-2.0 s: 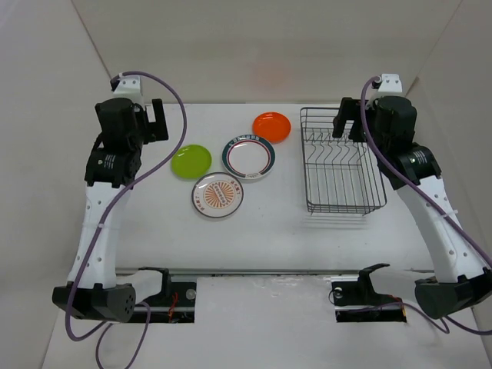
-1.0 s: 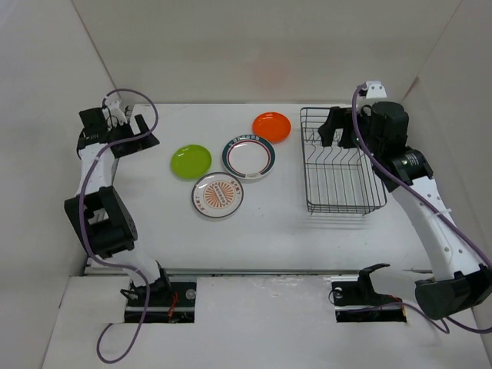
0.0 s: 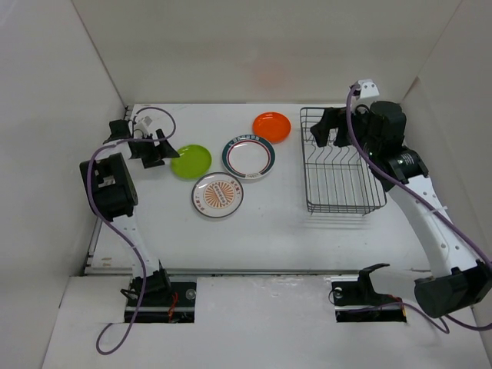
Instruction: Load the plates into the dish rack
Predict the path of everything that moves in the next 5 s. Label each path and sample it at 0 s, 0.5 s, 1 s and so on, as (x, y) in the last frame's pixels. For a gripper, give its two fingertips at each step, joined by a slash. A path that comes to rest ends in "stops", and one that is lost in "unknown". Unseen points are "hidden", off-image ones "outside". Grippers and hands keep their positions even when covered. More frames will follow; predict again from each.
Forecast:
green plate: (191, 161) (191, 161) (193, 161) (189, 147) (188, 130) (197, 130) (202, 131) (232, 120) (312, 105) (332, 120) (325, 127)
robot's left gripper: (165, 162)/(178, 155) (169, 159)/(178, 154) (178, 160)/(179, 160) (172, 152)/(173, 152) (168, 119)/(169, 119) (177, 123)/(178, 123) (182, 125)/(182, 125) (171, 122)/(185, 121) (158, 121)/(178, 120) (154, 120)/(176, 119) (153, 120)/(176, 119)
robot's right gripper: (312, 128)/(338, 122) (308, 129)/(334, 123) (306, 134)/(331, 129) (296, 141)/(320, 135) (243, 147)/(261, 137) (213, 137)/(229, 128) (214, 128)/(215, 128) (247, 118)/(248, 118) (328, 106)/(330, 106) (345, 116)/(347, 116) (336, 123)/(338, 123)

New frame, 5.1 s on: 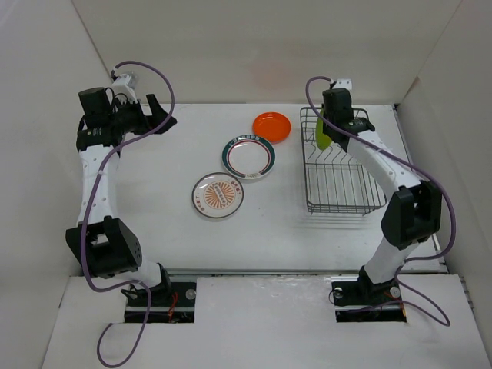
green plate: (324, 129) (321, 135) (315, 143) stops
white plate with orange sunburst: (218, 195) (218, 195) (218, 195) (218, 195) (218, 195) (218, 195) (218, 197) (220, 202) (221, 188) (222, 171) (234, 163)
robot's left gripper: (153, 120)/(175, 120) (154, 121)/(176, 121) (153, 121)/(176, 121) (155, 128)/(177, 129) (175, 178)/(190, 180) (188, 189)/(199, 190) (199, 189)/(205, 189) (202, 192)/(202, 192) (191, 154)/(192, 155) (204, 152)/(204, 153) (204, 151)/(204, 151)
robot's right gripper: (335, 125)/(337, 125) (331, 130)/(334, 130) (315, 132)/(338, 132) (315, 115)/(341, 115) (309, 112)/(336, 107) (304, 117)/(330, 111) (305, 118)/(332, 112) (303, 127)/(328, 121) (264, 150)/(282, 140) (226, 171)/(237, 158) (230, 162)/(231, 161)

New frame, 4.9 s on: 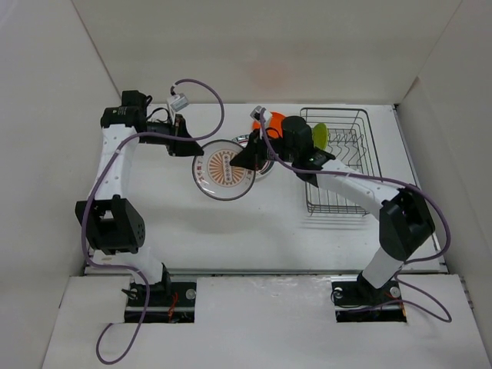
white plate with orange sunburst: (224, 170) (287, 129) (353, 122) (351, 128) (348, 130) (342, 135) (337, 141) stops
robot's left gripper: (204, 151)/(204, 152) (190, 147)/(205, 154) (186, 143)/(203, 149) (185, 142)/(203, 149) (186, 143)/(203, 150) (185, 143)/(203, 150) (192, 157)/(207, 160) (205, 164)/(218, 162) (219, 154)/(231, 151) (228, 155)/(232, 154) (232, 162)/(233, 162)
robot's right gripper: (230, 162)/(231, 161) (294, 125)/(296, 124) (363, 118)/(365, 118) (360, 123)/(363, 123) (356, 126)/(359, 126) (345, 127)/(360, 128) (351, 111)/(378, 113) (346, 114)/(375, 115) (339, 121)/(368, 121) (340, 123)/(369, 123) (333, 129)/(360, 127)

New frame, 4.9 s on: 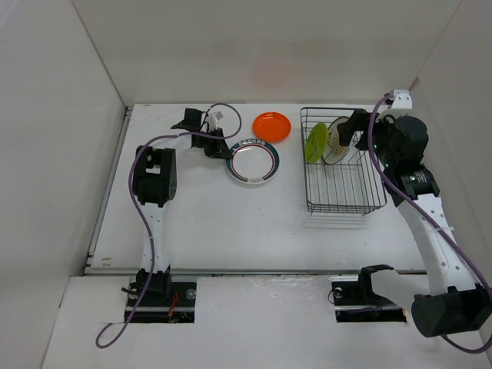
white plate with teal and red rim: (252, 161) (242, 158) (245, 155) (293, 134) (341, 113) (386, 99) (380, 115) (373, 122) (366, 123) stops
robot's left gripper: (232, 158)/(233, 158) (223, 142)/(224, 142) (226, 137)/(226, 137) (226, 135)/(227, 135) (213, 132)/(221, 135) (206, 129)/(218, 136) (207, 134)/(218, 140) stops
robot's right gripper: (338, 125)/(366, 124) (290, 150)/(308, 142) (256, 167)/(269, 156) (257, 151)/(258, 150) (316, 117)/(319, 117) (397, 101)/(401, 102) (392, 115)/(396, 116) (382, 125)/(385, 125) (373, 125)/(376, 125) (373, 123)/(377, 124) (379, 124)/(382, 124)

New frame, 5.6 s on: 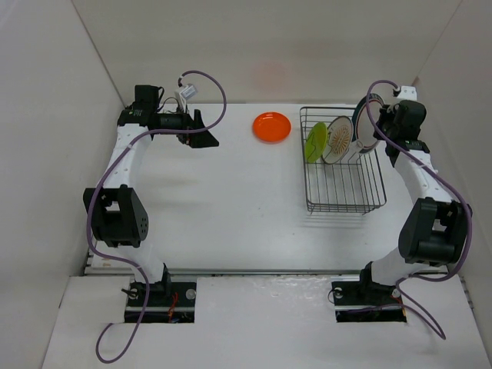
white plate with teal and red rim: (368, 123) (367, 126) (365, 129) (363, 131) (360, 131) (357, 131) (356, 134) (353, 136) (349, 137) stops
robot's left gripper: (208, 136)/(219, 143) (208, 136)/(219, 143) (208, 136)/(219, 143) (208, 137)/(219, 143) (208, 137)/(219, 143) (208, 137)/(219, 143) (208, 137)/(219, 143) (208, 137)/(219, 143) (207, 137)/(219, 143) (208, 140)/(222, 142) (235, 139)/(247, 138)
robot's right gripper: (377, 125)/(380, 125) (374, 125)/(379, 125) (373, 122)/(383, 123) (371, 126)/(380, 127) (370, 127)/(373, 128) (367, 128)/(370, 128) (367, 130)/(369, 130) (362, 132)/(365, 132) (354, 134)/(363, 135) (371, 105)/(402, 111) (364, 99)/(397, 98)

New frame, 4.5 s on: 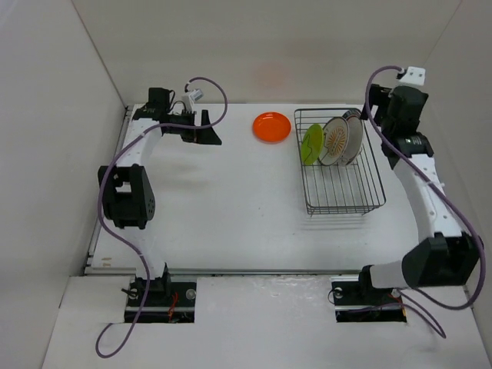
orange plate: (271, 127) (271, 127) (271, 127) (272, 127) (272, 127) (273, 127) (272, 128) (255, 122) (237, 112) (247, 116) (255, 121)
robot's left gripper: (208, 140)/(222, 142) (235, 139)/(247, 138) (241, 132)/(253, 126) (245, 129)/(256, 121) (254, 130)/(263, 122) (257, 130)/(262, 126) (259, 132)/(260, 132) (236, 131)/(236, 131) (223, 102)/(224, 102) (236, 115)/(236, 115) (238, 115)/(239, 115)
robot's right gripper: (371, 105)/(402, 110) (364, 99)/(397, 98) (318, 108)/(348, 104) (292, 113)/(323, 107) (295, 116)/(325, 110) (299, 120)/(329, 114) (298, 124)/(328, 119) (288, 128)/(316, 121) (263, 118)/(285, 113) (263, 108)/(270, 107) (261, 114)/(264, 114)

